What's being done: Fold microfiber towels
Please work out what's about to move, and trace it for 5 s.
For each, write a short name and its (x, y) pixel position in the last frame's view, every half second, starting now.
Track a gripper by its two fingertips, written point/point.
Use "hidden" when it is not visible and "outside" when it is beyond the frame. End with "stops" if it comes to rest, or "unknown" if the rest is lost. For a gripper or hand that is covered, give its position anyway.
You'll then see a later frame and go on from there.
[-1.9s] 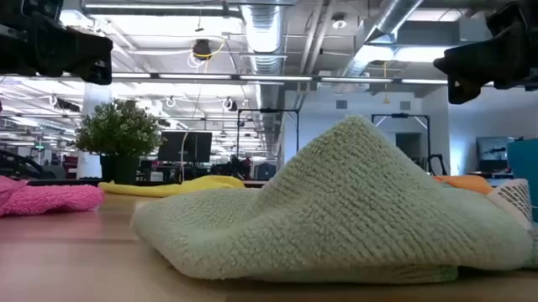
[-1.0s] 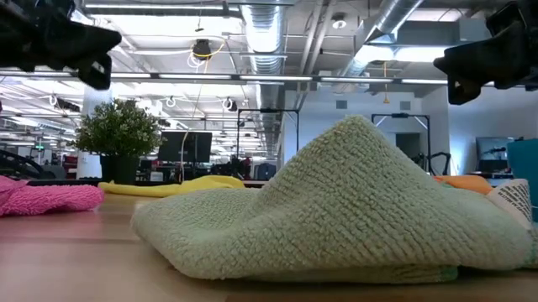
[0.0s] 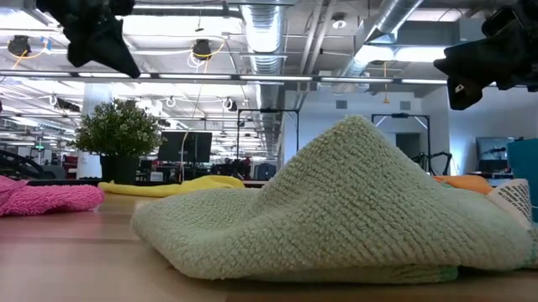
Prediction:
yellow microfiber towel: (195, 188) (195, 188) (195, 188) (195, 188) (195, 188) (195, 188) (195, 188) (195, 188) (199, 187) (207, 187) (210, 187)
robot's left gripper: (140, 77)/(140, 77) (132, 97)/(132, 97) (121, 113)/(126, 111) (95, 135)/(110, 137) (101, 167)/(114, 172) (94, 178)/(107, 183) (100, 182)/(114, 186) (97, 188)/(109, 193) (117, 192)/(118, 192) (173, 193)/(173, 193) (182, 193)/(182, 193)

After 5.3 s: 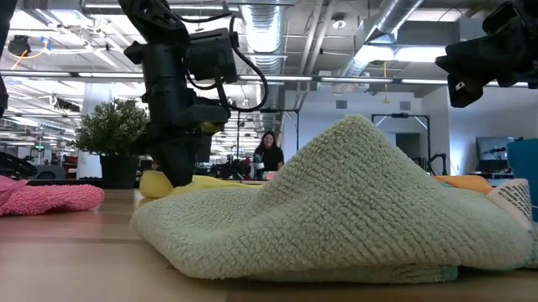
yellow microfiber towel: (210, 187) (213, 187) (208, 188) (205, 188) (205, 188) (205, 188) (205, 188) (206, 187) (211, 178) (220, 168) (230, 158)
robot's left gripper: (184, 192)/(186, 192) (194, 184)/(198, 182) (172, 158)/(174, 158) (128, 171)/(124, 174) (114, 181)/(109, 185) (119, 182)/(113, 187) (121, 193)/(115, 198) (128, 195)/(128, 195) (180, 160)/(180, 160) (223, 117)/(223, 117) (237, 98)/(237, 98)
robot's right gripper: (447, 50)/(436, 61) (447, 50)/(436, 61) (447, 50)/(436, 61) (447, 50)/(436, 61) (447, 50)/(436, 61) (447, 50)/(436, 61) (447, 51)/(436, 61) (447, 51)/(435, 61) (436, 59)/(427, 67) (426, 33)/(420, 40) (376, 56)/(375, 60)

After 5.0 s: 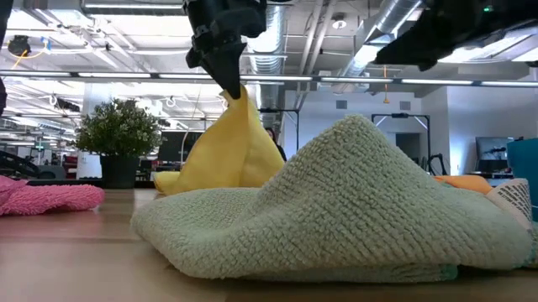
yellow microfiber towel: (230, 158) (230, 158) (230, 158) (230, 158) (231, 157) (234, 157) (237, 152) (238, 143) (234, 135) (233, 133) (240, 121)
robot's left gripper: (237, 98)/(237, 98) (236, 98)/(236, 98) (236, 98)/(236, 98) (236, 98)/(236, 98) (239, 97)/(239, 97) (248, 94)/(248, 94) (252, 86)/(252, 86) (255, 53)/(255, 53) (253, 41)/(253, 41) (254, 41)/(254, 41) (262, 11)/(262, 11)
robot's right gripper: (372, 57)/(371, 61) (310, 74)/(311, 75) (251, 91)/(257, 92) (246, 89)/(254, 90) (249, 90)/(258, 91) (250, 92)/(259, 94) (254, 99)/(262, 99) (257, 108)/(266, 107) (266, 117)/(273, 113) (270, 132)/(275, 126) (277, 131)/(282, 123)

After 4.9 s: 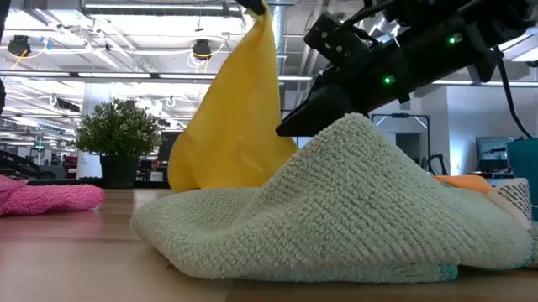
yellow microfiber towel: (239, 122) (243, 120) (244, 120) (250, 118) (253, 116) stops
robot's left gripper: (261, 15)/(261, 14) (259, 13)/(259, 13) (260, 12)/(260, 12) (266, 2)/(266, 2) outside outside (259, 0)/(259, 0) outside outside outside outside
robot's right gripper: (276, 132)/(281, 125) (281, 104)/(285, 96) (249, 112)/(254, 107) (251, 124)/(257, 119) (259, 122)/(265, 117) (249, 94)/(254, 91) (228, 127)/(235, 121) (230, 131)/(238, 125) (239, 134)/(247, 127) (239, 142)/(246, 136) (246, 130)/(254, 123)

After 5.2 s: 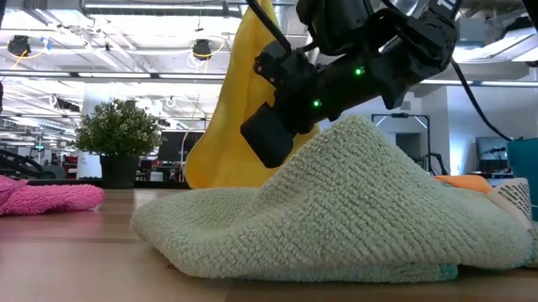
yellow microfiber towel: (253, 114) (250, 112) (246, 112) (241, 111) (232, 109) (243, 112) (257, 119) (259, 106) (258, 110) (260, 121) (264, 132)
robot's left gripper: outside outside outside outside (195, 11)/(195, 11) (196, 34)/(196, 34) (200, 51)/(200, 51) (203, 30)/(203, 30) (204, 28)/(204, 28) (210, 29)/(210, 29) (204, 34)/(204, 34)
robot's right gripper: (246, 134)/(253, 127) (242, 140)/(248, 133) (237, 140)/(242, 136) (239, 139)/(239, 139) (295, 88)/(295, 88) (340, 48)/(340, 48) (329, 54)/(329, 54) (325, 35)/(325, 35) (327, 37)/(327, 37) (343, 65)/(343, 65) (372, 86)/(372, 86)

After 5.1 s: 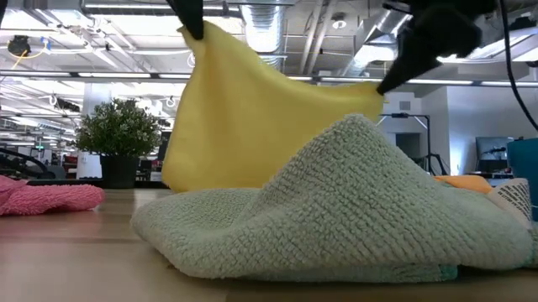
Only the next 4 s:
yellow microfiber towel: (265, 134) (268, 146) (264, 159) (254, 170) (246, 175) (243, 177) (243, 185) (244, 190) (244, 190)
robot's left gripper: (198, 40)/(198, 40) (151, 93)/(151, 93) (163, 110)/(163, 110) (171, 137)/(171, 137) (183, 141)/(183, 141) (185, 142)/(185, 142) (184, 141)/(188, 147) (182, 134)/(188, 142) (181, 152)/(185, 159)
robot's right gripper: (381, 93)/(381, 93) (413, 115)/(413, 115) (386, 132)/(385, 132) (339, 146)/(339, 146) (326, 161)/(326, 160) (320, 165)/(321, 164) (319, 166)/(321, 161) (320, 157)/(325, 151) (347, 102)/(342, 108)

